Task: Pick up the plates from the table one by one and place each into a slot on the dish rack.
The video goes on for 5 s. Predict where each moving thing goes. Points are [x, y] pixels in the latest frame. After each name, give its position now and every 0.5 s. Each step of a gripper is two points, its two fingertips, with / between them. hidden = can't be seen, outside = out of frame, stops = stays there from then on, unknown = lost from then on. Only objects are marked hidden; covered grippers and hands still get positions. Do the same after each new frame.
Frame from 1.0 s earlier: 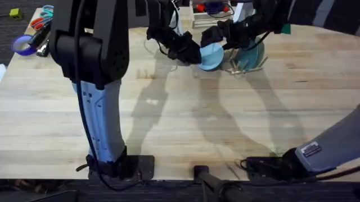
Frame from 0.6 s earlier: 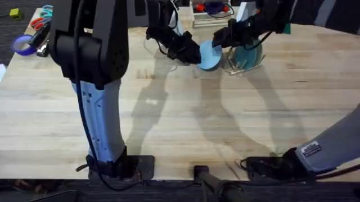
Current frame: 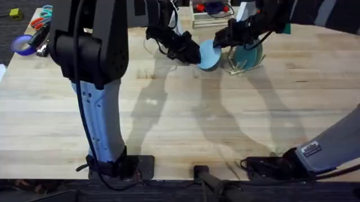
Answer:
light blue plate: [209, 54] [207, 50] [215, 42] [238, 37] [268, 36] [282, 33] [286, 25] [281, 21] [279, 20] [277, 21] [285, 22]
robot's left gripper: [199, 61]/[199, 61] [193, 57]/[193, 57] [170, 32]/[170, 32] [143, 25]/[143, 25] [119, 27]/[119, 27] [114, 26]/[114, 26] stops
robot's right gripper: [215, 46]/[215, 46] [213, 47]/[213, 47] [222, 31]/[222, 31] [248, 25]/[248, 25] [285, 21]/[285, 21] [298, 20]/[298, 20] [303, 9]/[303, 9] [295, 6]/[295, 6] [294, 4]/[294, 4] [288, 8]/[288, 8] [298, 7]/[298, 7]

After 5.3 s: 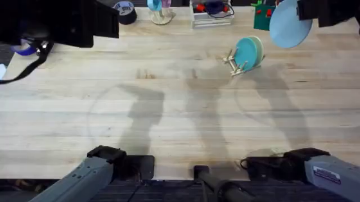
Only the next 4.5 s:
light blue plate: [291, 22] [281, 25] [277, 27] [271, 30] [262, 33] [255, 37] [252, 38] [248, 42] [247, 44] [245, 47]
robot's left gripper: [112, 25]/[113, 25] [112, 25]/[112, 25] [112, 25]/[112, 25] [112, 25]/[112, 25] [112, 25]/[112, 25] [112, 25]/[112, 25] [112, 25]/[112, 25] [91, 22]/[133, 28] stops
robot's right gripper: [304, 8]/[304, 8] [293, 11]/[293, 11] [288, 13]/[288, 13] [281, 17]/[281, 17] [268, 20]/[268, 20] [261, 26]/[261, 26] [257, 27]/[257, 27] [252, 31]/[252, 31] stops

